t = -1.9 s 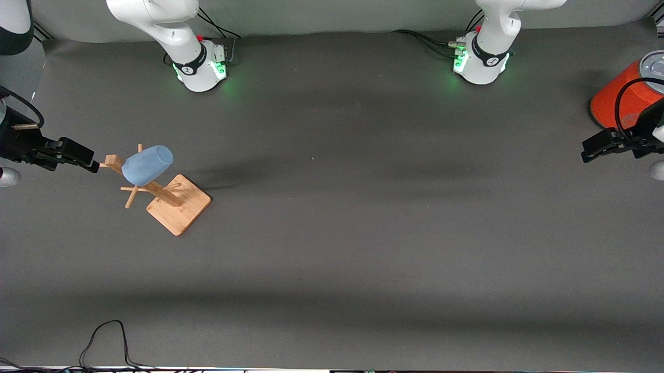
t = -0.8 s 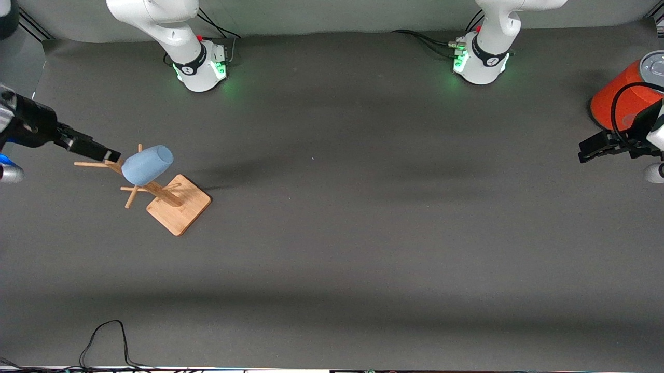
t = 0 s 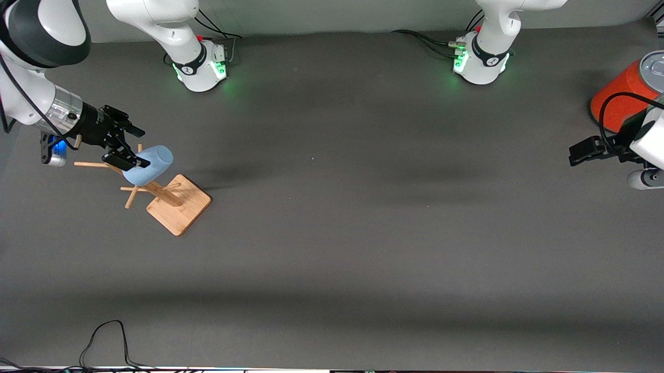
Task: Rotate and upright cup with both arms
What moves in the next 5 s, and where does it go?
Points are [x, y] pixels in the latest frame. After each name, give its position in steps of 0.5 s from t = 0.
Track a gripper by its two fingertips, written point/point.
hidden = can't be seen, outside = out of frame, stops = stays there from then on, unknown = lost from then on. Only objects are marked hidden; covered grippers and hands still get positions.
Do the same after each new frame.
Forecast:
light blue cup: [147, 165] [148, 166] [148, 167] [150, 161] [153, 155] [167, 150] [227, 150] [288, 149] [340, 150] [358, 156] [360, 158]
robot's left gripper: [573, 162]/[619, 158] [570, 164]/[615, 161] [567, 164]/[612, 161] [566, 166]/[610, 163] [565, 167]/[610, 164] [565, 167]/[610, 164] [565, 168]/[609, 165] stops
robot's right gripper: [143, 136]/[148, 164] [146, 151]/[148, 178] [154, 160]/[155, 187] [156, 162]/[157, 186] [163, 157]/[163, 180] [172, 142]/[171, 166] [231, 138]/[233, 161] [289, 139]/[297, 160] [340, 150]/[350, 168] [355, 156]/[363, 173] [355, 151]/[363, 168]

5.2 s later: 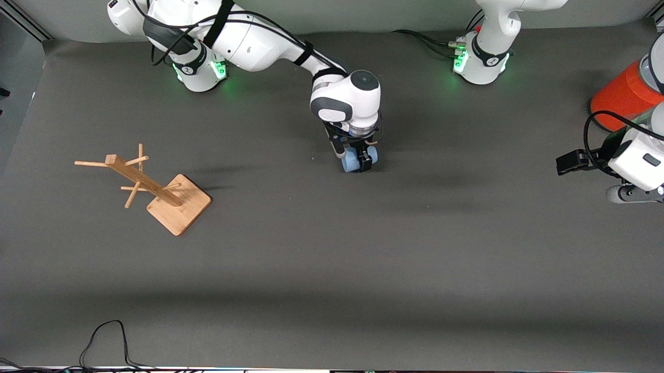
light blue cup: [359, 159] [360, 168] [363, 177] [365, 180] [364, 179] [363, 176] [361, 173] [361, 172] [361, 172] [362, 172] [367, 172]
robot's left gripper: [561, 171]/[605, 168] [559, 173]/[603, 170] [548, 174]/[592, 173] [535, 176]/[577, 177] [516, 187]/[556, 188] [438, 191]/[475, 189] [358, 179]/[388, 173] [338, 182]/[362, 179] [342, 177]/[363, 178] [357, 176]/[365, 178] [364, 178]/[366, 179]
robot's right gripper: [354, 153]/[362, 170] [356, 155]/[366, 175] [357, 160]/[367, 180] [347, 153]/[360, 177] [291, 166]/[312, 191] [207, 173]/[236, 193] [124, 178]/[157, 190] [105, 179]/[141, 182] [94, 179]/[131, 179] [98, 178]/[134, 179] [91, 179]/[126, 180]

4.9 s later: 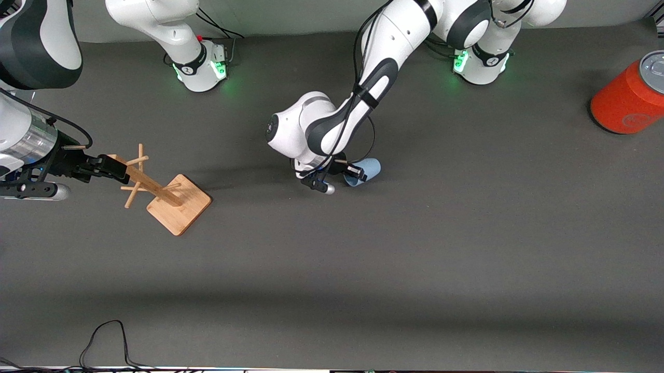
light blue cup: [362, 172] [381, 173] hidden hidden hidden [371, 190] stops
robot's left gripper: [363, 177]/[365, 178] [387, 179]/[389, 179] [441, 182]/[445, 182] [445, 198]/[448, 198] [419, 204]/[422, 204] [380, 193]/[382, 192] [380, 195]/[383, 194] [369, 196]/[391, 189] [368, 192]/[396, 182] [439, 196]/[475, 188] [555, 193]/[597, 186]
robot's right gripper: [91, 179]/[127, 180] [91, 179]/[126, 180] [88, 179]/[123, 181] [88, 179]/[123, 181] [87, 180]/[123, 180] [86, 180]/[122, 180] [85, 180]/[121, 180] [79, 181]/[116, 181] [76, 178]/[114, 177] stops

